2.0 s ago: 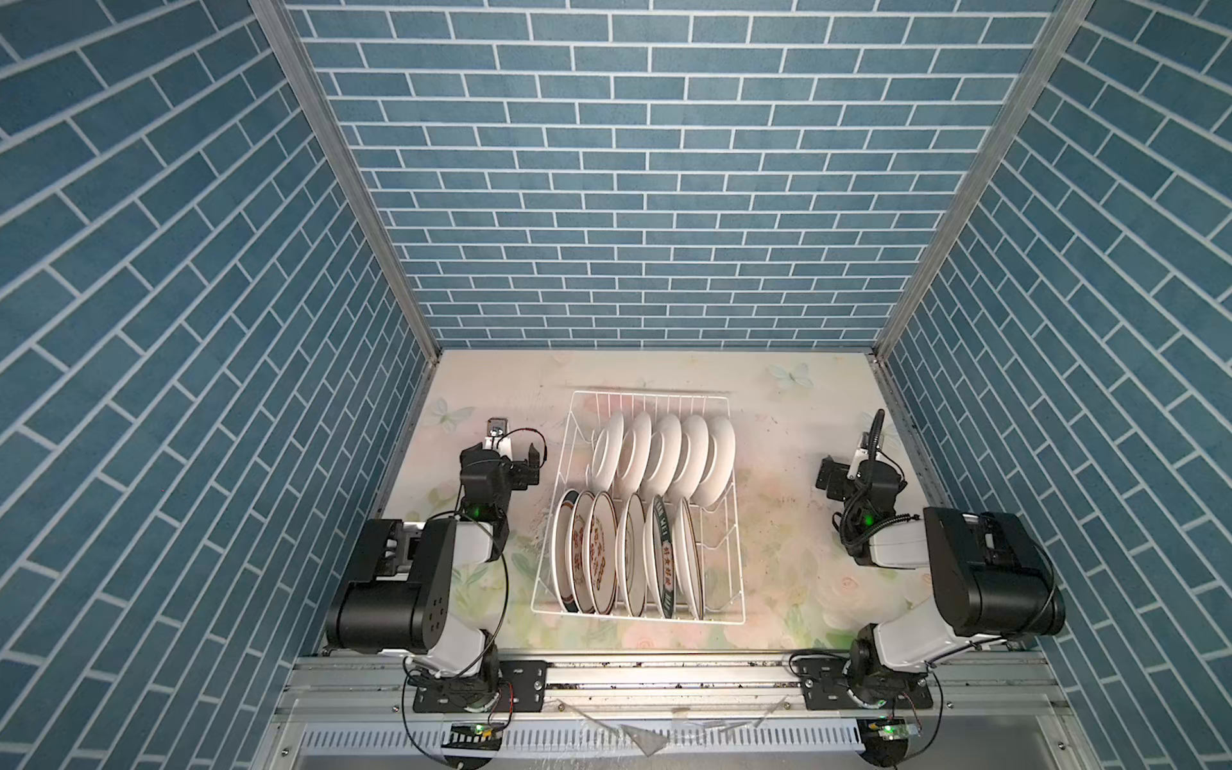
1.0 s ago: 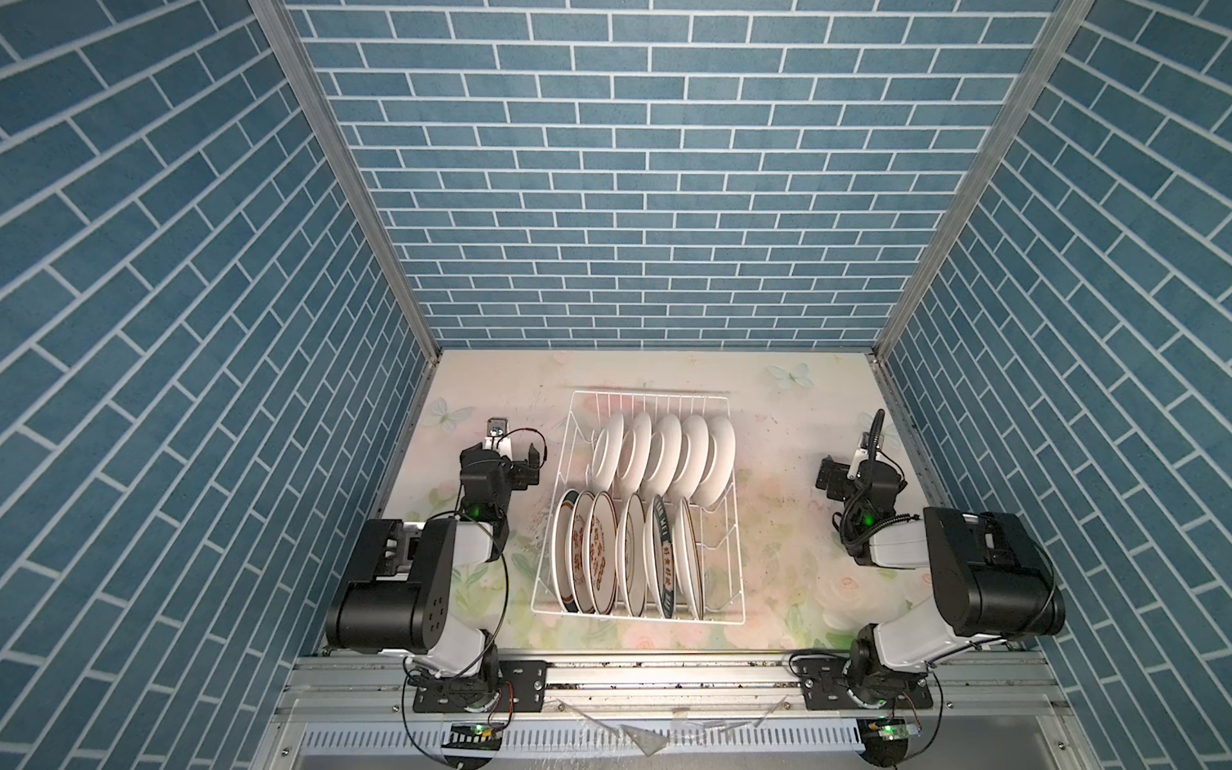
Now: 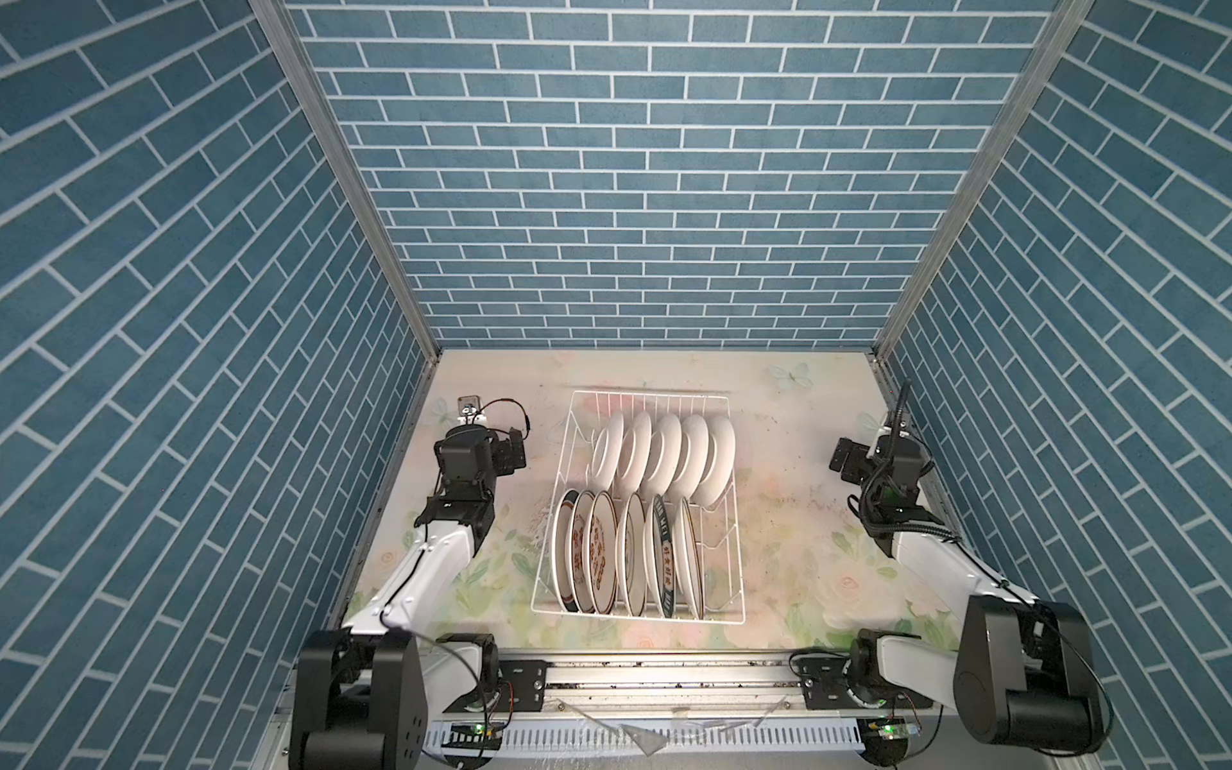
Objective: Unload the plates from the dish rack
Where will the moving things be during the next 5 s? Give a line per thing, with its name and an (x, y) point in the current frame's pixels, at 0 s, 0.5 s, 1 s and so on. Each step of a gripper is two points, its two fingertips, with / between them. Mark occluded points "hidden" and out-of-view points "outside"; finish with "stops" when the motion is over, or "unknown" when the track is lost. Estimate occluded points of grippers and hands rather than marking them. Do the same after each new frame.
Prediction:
white wire dish rack: (643, 506) (643, 506) (643, 506) (643, 506) (643, 506) (643, 506) (643, 506) (645, 503) (648, 499) (653, 492) (662, 483)
white plate with red characters: (689, 558) (689, 558) (689, 558) (689, 558) (689, 558) (689, 558) (689, 558) (687, 557) (684, 554) (679, 546) (668, 539)
green-rimmed plate with lettering: (662, 556) (662, 556) (662, 556) (662, 556) (662, 556) (662, 556) (662, 555) (660, 551) (657, 546) (652, 535) (645, 524)
robot's left gripper: (460, 438)/(511, 431) (472, 476)/(521, 461) (484, 492)/(531, 473) (486, 501)/(532, 480) (490, 511)/(535, 489) (491, 512)/(535, 490) (491, 511)/(535, 489) (491, 509)/(536, 487) (489, 512)/(533, 489) stops
robot's right gripper: (845, 442)/(894, 456) (780, 445)/(827, 451) (751, 451)/(794, 454) (718, 384)/(752, 376) (701, 399)/(726, 385) (686, 407)/(707, 391) (690, 406)/(705, 394) (693, 404)/(702, 396) (714, 404)/(721, 398) (736, 407)/(742, 402) (754, 412)/(760, 409)

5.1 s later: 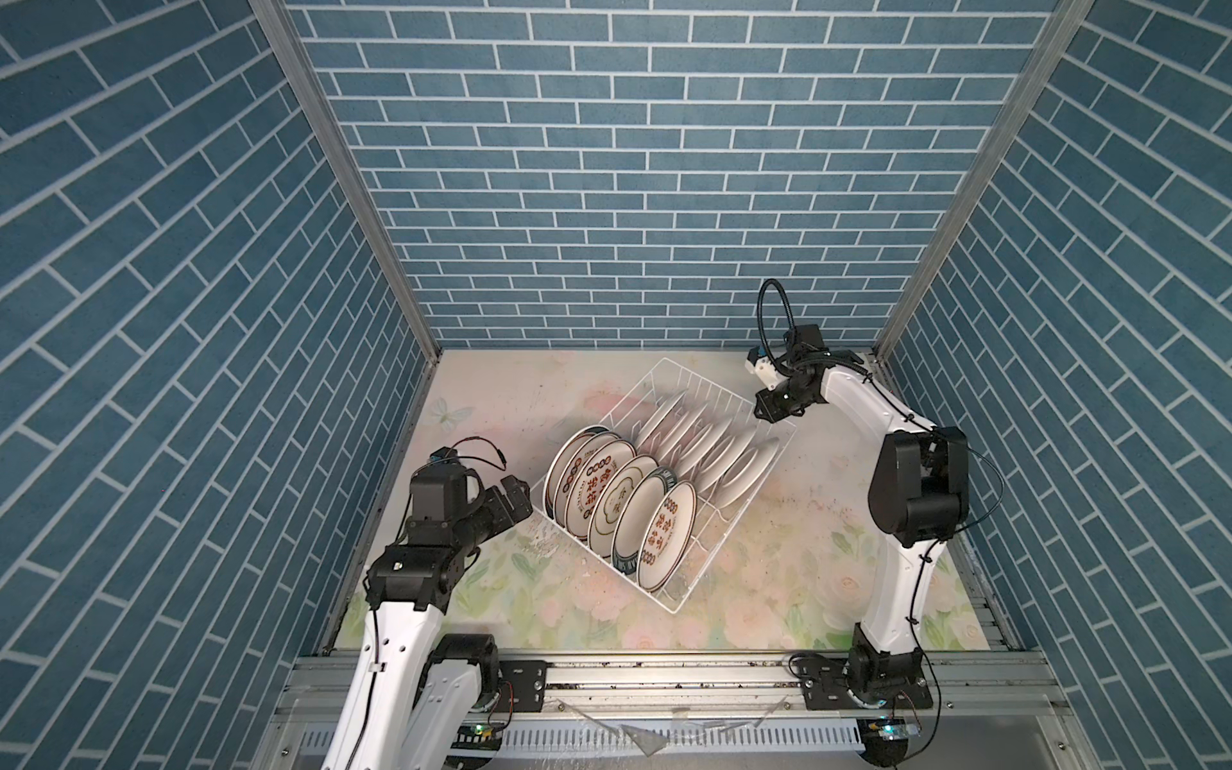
white wire dish rack: (664, 481) (680, 462) (695, 442) (708, 430) (719, 428) (731, 431) (745, 438) (756, 445) stops
white plate with red characters: (666, 537) (655, 508) (646, 473) (650, 454) (661, 446) (671, 443) (684, 446) (694, 449) stops
green-rimmed plate with lettering: (643, 522) (640, 491) (639, 457) (648, 439) (659, 432) (672, 430) (687, 432) (698, 434) stops
robot's left gripper: (482, 511)/(527, 487) (491, 519)/(533, 491) (501, 512)/(541, 485) (513, 508)/(551, 482) (521, 505)/(558, 481) (526, 507)/(563, 484) (530, 507)/(567, 484) (531, 504)/(568, 483) (532, 509)/(570, 489) (526, 515)/(565, 495) (512, 519)/(554, 498)
robot's right gripper: (758, 414)/(764, 411) (781, 426)/(788, 425) (803, 437)/(809, 438) (817, 445)/(822, 446) (827, 453)/(835, 456) (838, 467)/(850, 473) (853, 479)/(866, 488) (864, 495)/(882, 509) (868, 499)/(894, 521) (890, 476)/(925, 503) (887, 442)/(927, 466)

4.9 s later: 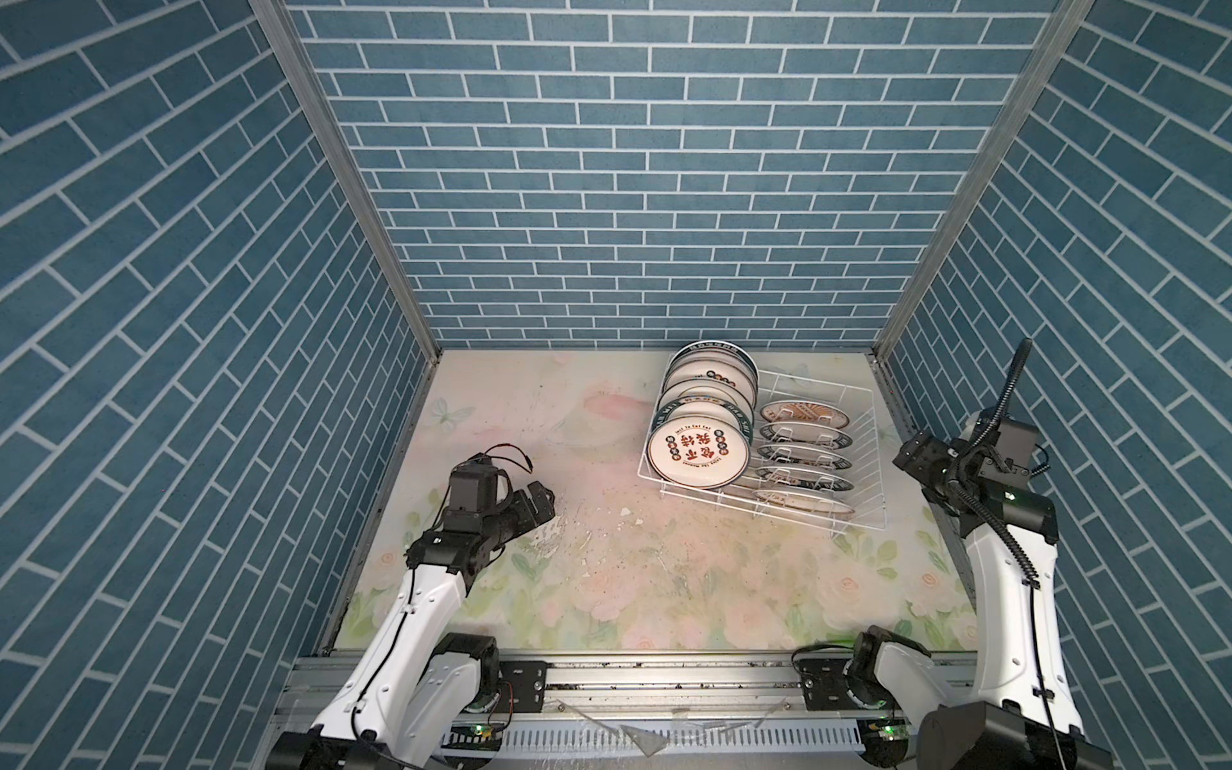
robot's right gripper: (905, 446)/(947, 475) (792, 427)/(824, 423) (728, 435)/(745, 422) (712, 428)/(726, 416) (707, 430)/(717, 420) (706, 431)/(713, 424) (707, 431)/(711, 426) (706, 433)/(708, 430) (708, 435)/(710, 433) stops

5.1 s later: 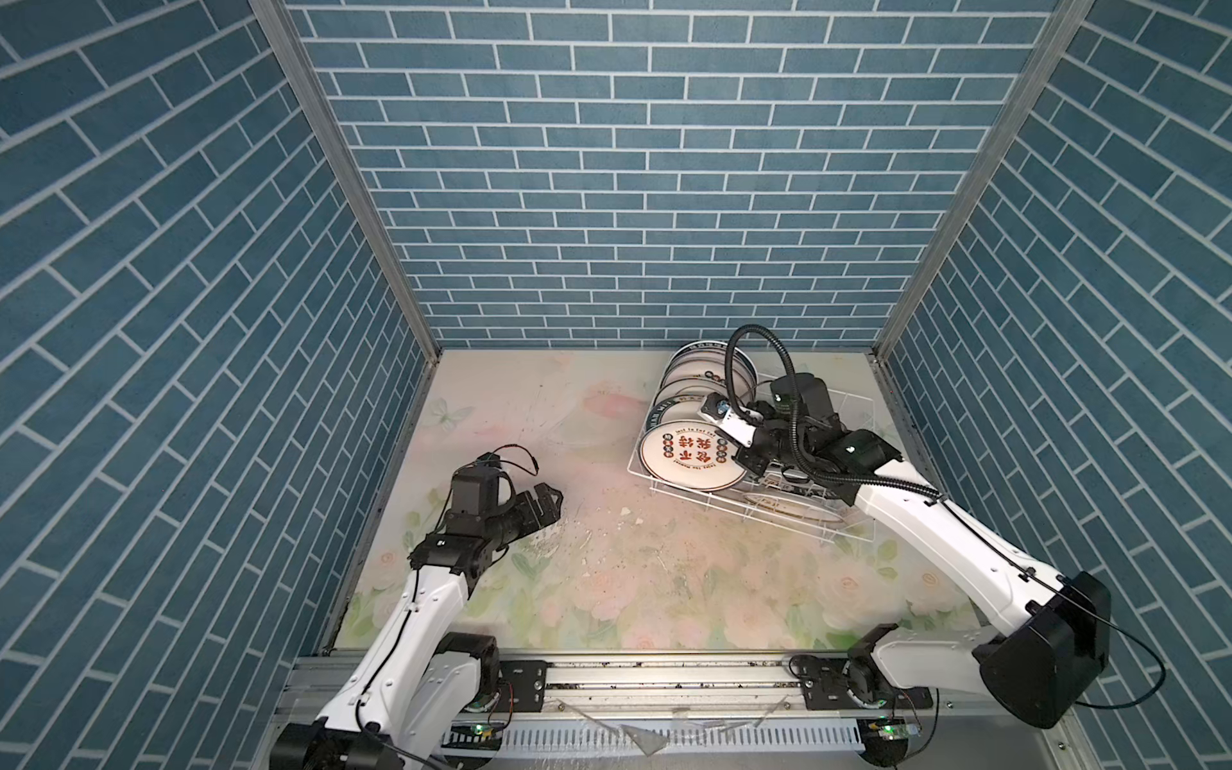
white plate with red characters: (691, 454) (695, 412) (660, 377) (623, 385) (604, 390) (589, 397) (564, 394) (547, 397) (534, 405) (522, 412) (522, 415)
robot's left gripper: (521, 515)/(561, 496) (528, 500)/(566, 484) (548, 460)/(578, 450) (560, 441)/(584, 433) (573, 426)/(585, 421) (577, 422)/(579, 420) (566, 423)/(568, 422) (502, 409)/(503, 407) (508, 426)/(509, 423) (509, 430)/(512, 424) (507, 442)/(514, 431)
robot's right gripper: (717, 432)/(718, 430) (730, 397)/(732, 395) (706, 373)/(708, 372) (664, 382)/(665, 383) (650, 390)/(651, 390) (636, 401)/(637, 401) (627, 400)/(640, 402) (664, 402)/(688, 397) (741, 453)/(772, 442) (755, 462)/(787, 451) (747, 463)/(778, 445)

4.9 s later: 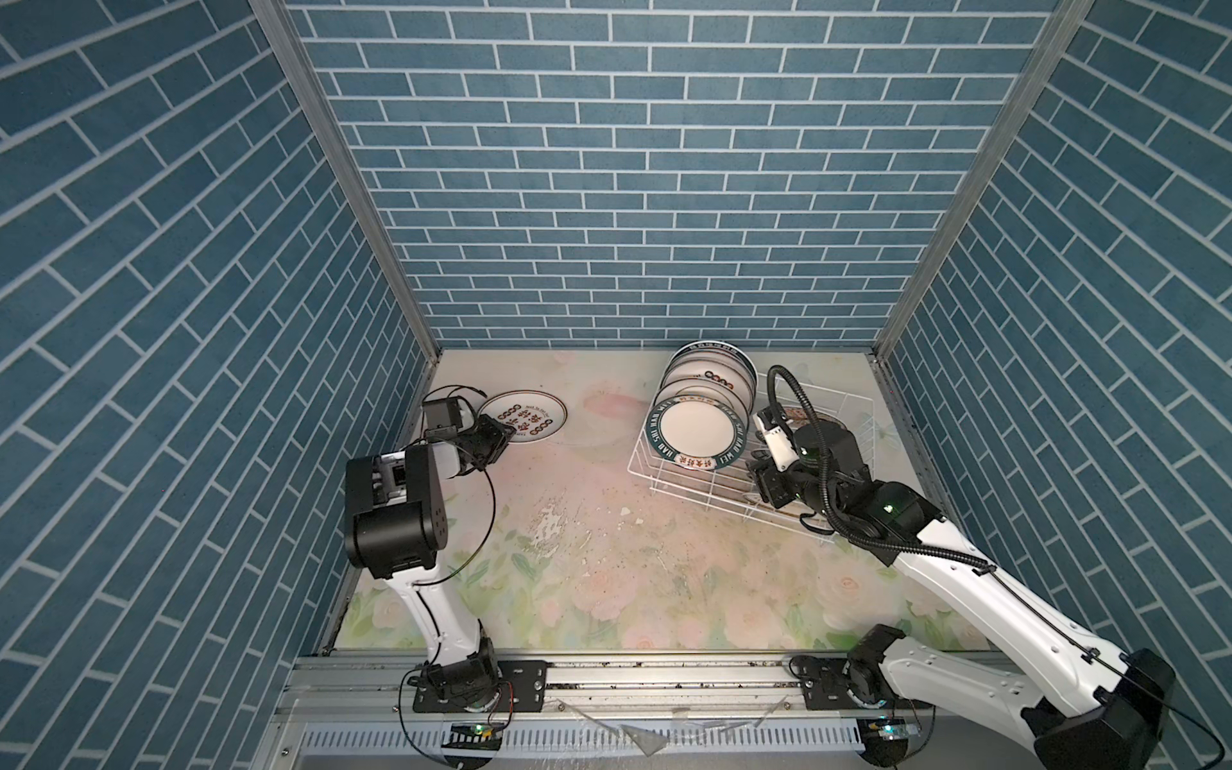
green-rimmed plate with lettering: (695, 431) (695, 431) (695, 431) (695, 431) (695, 431) (695, 431) (696, 436) (695, 438) (690, 403) (667, 399) (643, 395)
robot's left gripper: (508, 438)/(513, 428) (505, 453)/(517, 434) (497, 462)/(519, 431) (497, 485)/(523, 455) (495, 478)/(525, 453) (485, 482)/(519, 459) (487, 480)/(523, 459) (489, 479)/(526, 458) (522, 471)/(556, 456) (559, 432)/(588, 420) (575, 420)/(597, 410)
robot's right gripper: (749, 463)/(780, 446) (737, 447)/(765, 425) (727, 421)/(749, 402) (720, 419)/(737, 405) (709, 415)/(719, 405) (709, 409)/(712, 404) (713, 412)/(715, 409) (718, 411)/(719, 409) (726, 368)/(728, 366) (710, 364)/(711, 364) (688, 386)/(690, 386)

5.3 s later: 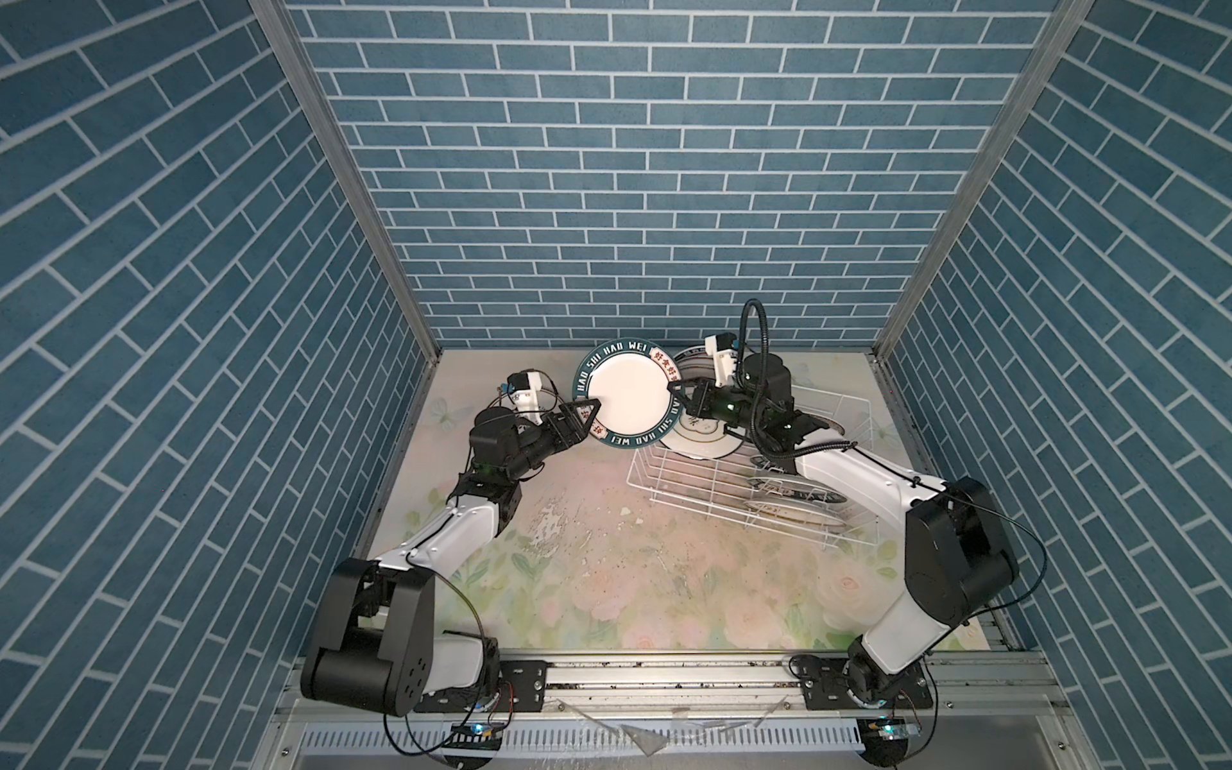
green-rimmed plate with lettering: (629, 393) (607, 399) (585, 406) (561, 413) (537, 421) (513, 430) (511, 432) (518, 427) stops
robot's left gripper: (577, 412)/(598, 403) (584, 408)/(591, 404) (572, 410)/(573, 408) (493, 424)/(495, 422) (471, 437)/(473, 434) (480, 439)/(483, 435) (479, 450)/(490, 434) (483, 448)/(499, 429) (487, 452)/(513, 427) (479, 457)/(514, 431) (482, 473)/(519, 446)
robot's right gripper: (668, 385)/(670, 386) (653, 397)/(654, 398) (639, 394)/(643, 395) (681, 375)/(698, 370) (745, 387)/(770, 381) (734, 398)/(761, 391) (724, 410)/(751, 402) (721, 414)/(747, 406) (720, 416)/(745, 407) (712, 423)/(735, 409) (717, 402)/(735, 386)

